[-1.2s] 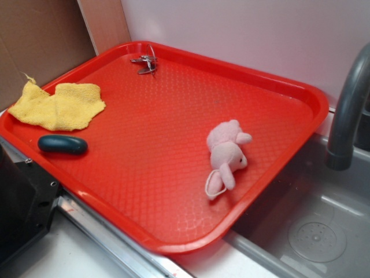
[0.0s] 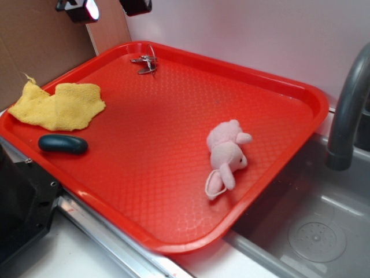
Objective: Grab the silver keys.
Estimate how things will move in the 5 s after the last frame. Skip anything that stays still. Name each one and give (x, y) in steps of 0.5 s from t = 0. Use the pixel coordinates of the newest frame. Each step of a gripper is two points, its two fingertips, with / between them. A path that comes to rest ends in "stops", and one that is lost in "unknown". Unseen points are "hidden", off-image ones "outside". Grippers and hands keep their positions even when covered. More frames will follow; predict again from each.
robot's right gripper: (99, 30)/(140, 22) (95, 42)/(131, 33) (96, 42)/(132, 32) (109, 53)/(144, 44) (150, 59)/(185, 50) (154, 56)/(190, 48) (148, 77)/(184, 71) (133, 77)/(167, 71) (128, 78)/(161, 72) (135, 77)/(153, 73) (140, 76)/(149, 74)

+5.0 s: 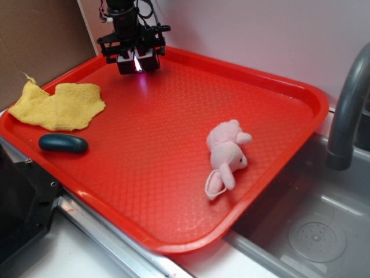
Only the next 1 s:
silver keys on a ring: (140, 63) (142, 57) (142, 22)
robot's right gripper: (140, 76)/(149, 74) (145, 76)/(154, 74) (168, 22)/(178, 20)

